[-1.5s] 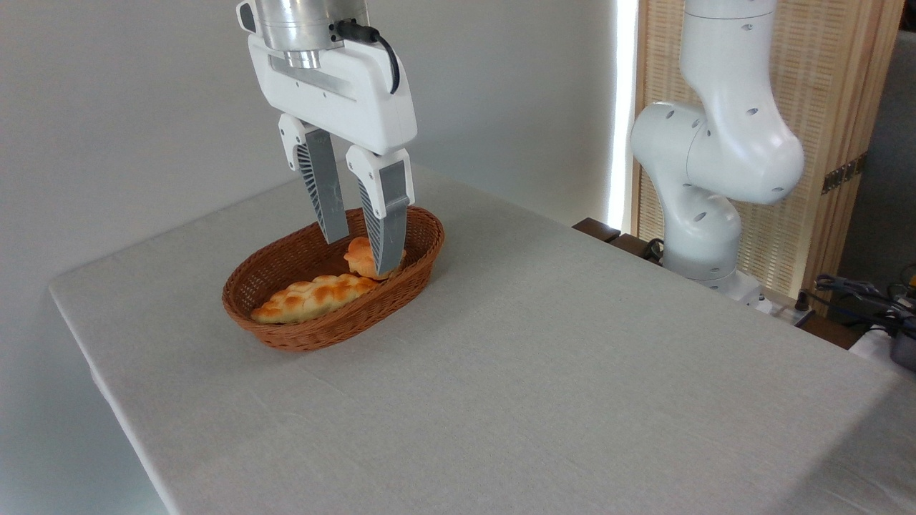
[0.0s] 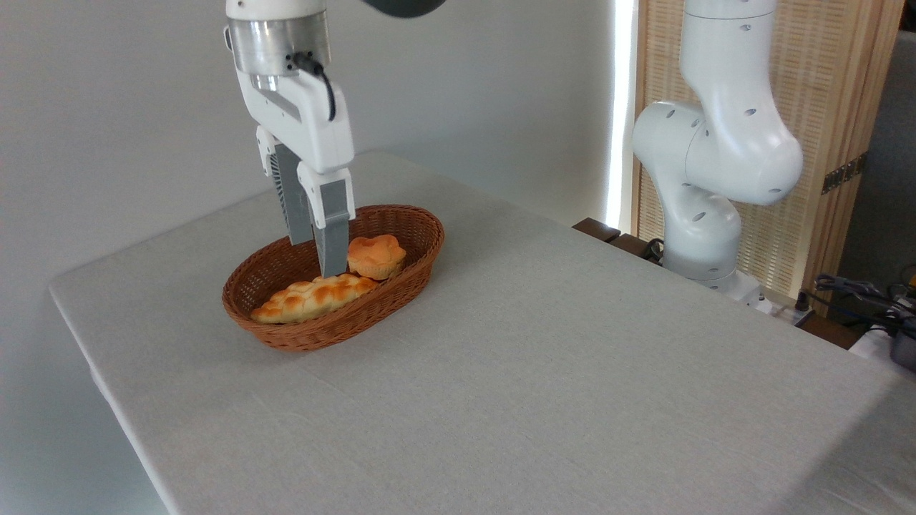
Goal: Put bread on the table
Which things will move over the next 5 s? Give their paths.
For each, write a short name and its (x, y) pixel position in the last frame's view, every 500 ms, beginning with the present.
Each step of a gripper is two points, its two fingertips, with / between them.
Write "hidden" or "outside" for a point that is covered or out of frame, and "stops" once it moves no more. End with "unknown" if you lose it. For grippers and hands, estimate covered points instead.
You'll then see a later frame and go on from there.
round orange bread roll: (375, 257) (375, 257) (375, 257) (375, 257) (373, 257) (372, 257) (371, 256) (345, 248) (318, 256) (352, 298) (377, 370)
robot gripper: (334, 275)/(301, 242) (353, 264)/(324, 234) (372, 257)/(348, 230) (395, 269)/(371, 242) (390, 264)/(372, 244) (389, 263)/(372, 245) (385, 257)/(373, 246) (358, 248)/(348, 237) (334, 255)/(322, 243) (368, 298)/(359, 285) (392, 370)/(384, 355)

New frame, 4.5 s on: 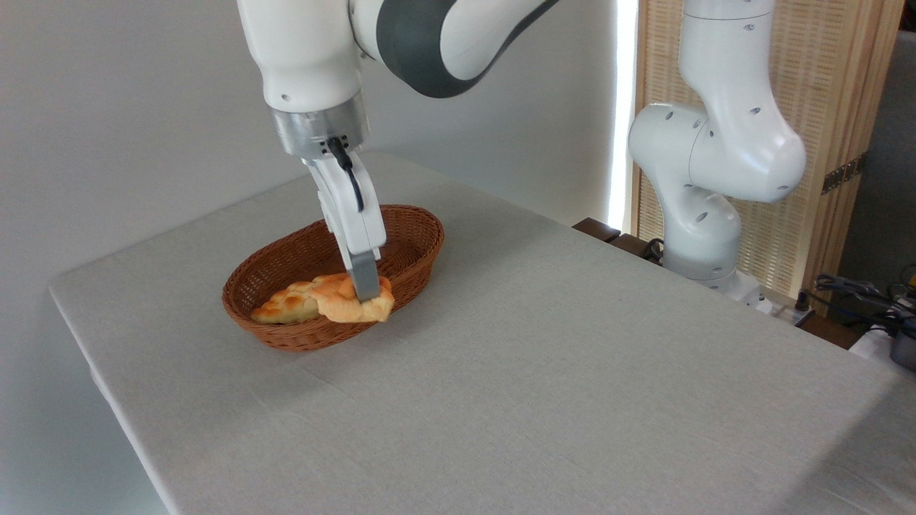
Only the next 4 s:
round orange bread roll: (352, 298) (377, 370) (384, 398) (375, 431) stops
robot gripper: (368, 298)/(359, 285) (392, 370)/(384, 355) (400, 401)/(391, 382) (402, 398)/(380, 356) (394, 330)/(359, 285) (384, 279)/(333, 239) (383, 283)/(331, 246) (386, 283)/(335, 247) (391, 283)/(341, 249)

